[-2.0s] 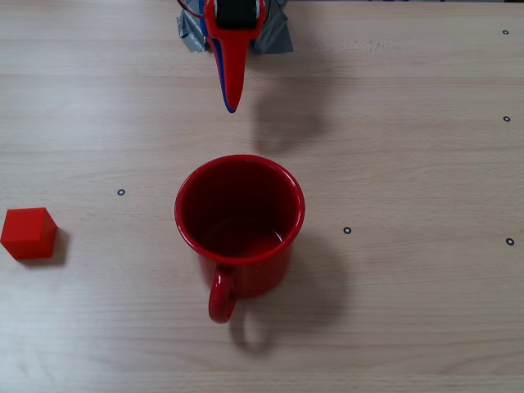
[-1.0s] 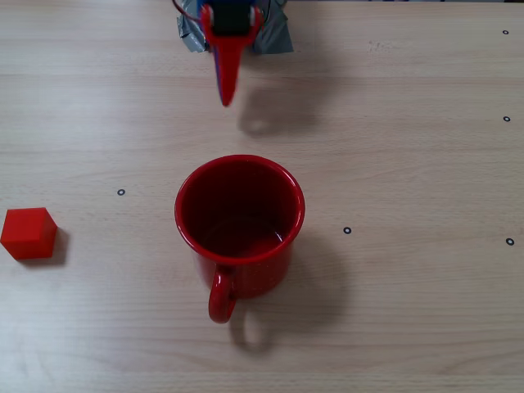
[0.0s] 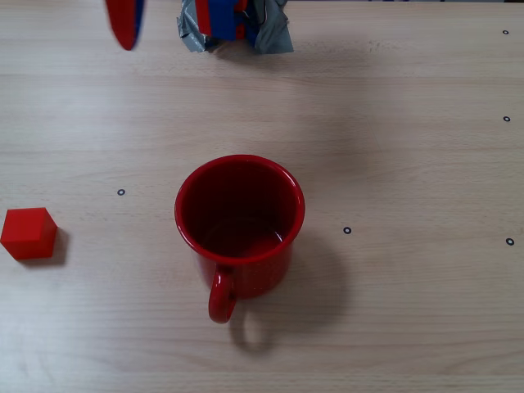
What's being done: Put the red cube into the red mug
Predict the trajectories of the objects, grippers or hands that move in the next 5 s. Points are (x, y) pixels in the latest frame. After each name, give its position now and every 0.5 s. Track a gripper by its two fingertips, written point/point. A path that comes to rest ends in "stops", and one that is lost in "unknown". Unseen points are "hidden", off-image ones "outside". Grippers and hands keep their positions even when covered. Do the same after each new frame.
red cube: (30, 233) (30, 233) (30, 233) (30, 233) (30, 233) (30, 233) (30, 233) (30, 233) (34, 214) (38, 216) (40, 177)
red and blue gripper: (128, 48)/(131, 46) (54, 87)/(60, 85) (24, 144)/(30, 140) (15, 185)/(24, 165) (2, 232)/(21, 169) (9, 255)/(37, 176) (7, 272)/(36, 195) (6, 278)/(33, 204) (25, 240)/(35, 199) (31, 242)/(40, 200) (31, 201)/(42, 163)

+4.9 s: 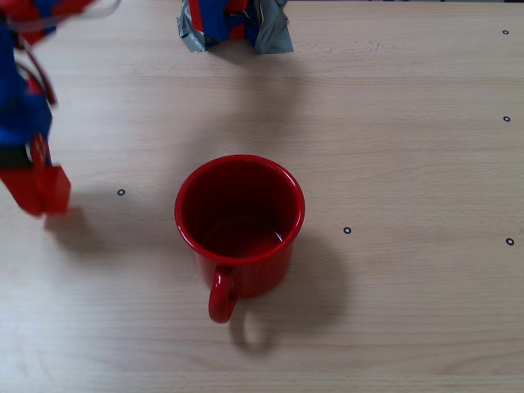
red cube: (44, 190) (18, 98) (47, 32) (139, 58) (189, 121) (221, 169) (236, 190) (236, 205) (257, 241) stops
red and blue gripper: (36, 214)/(46, 175) (2, 121)/(23, 83) (25, 49)/(61, 20) (120, 80)/(145, 43) (177, 145)/(194, 104) (213, 193)/(225, 152) (231, 214)/(236, 173) (230, 228)/(235, 184) (218, 237)/(225, 167) (214, 187)/(218, 137) (183, 98)/(185, 89)

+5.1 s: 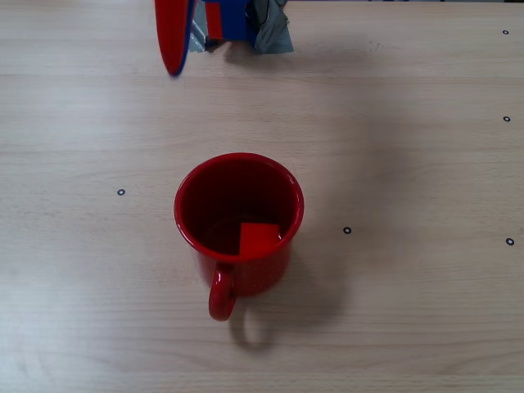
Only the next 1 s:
red and blue gripper: (174, 73)/(175, 75) (196, 86)/(197, 88) (219, 99)/(218, 101)

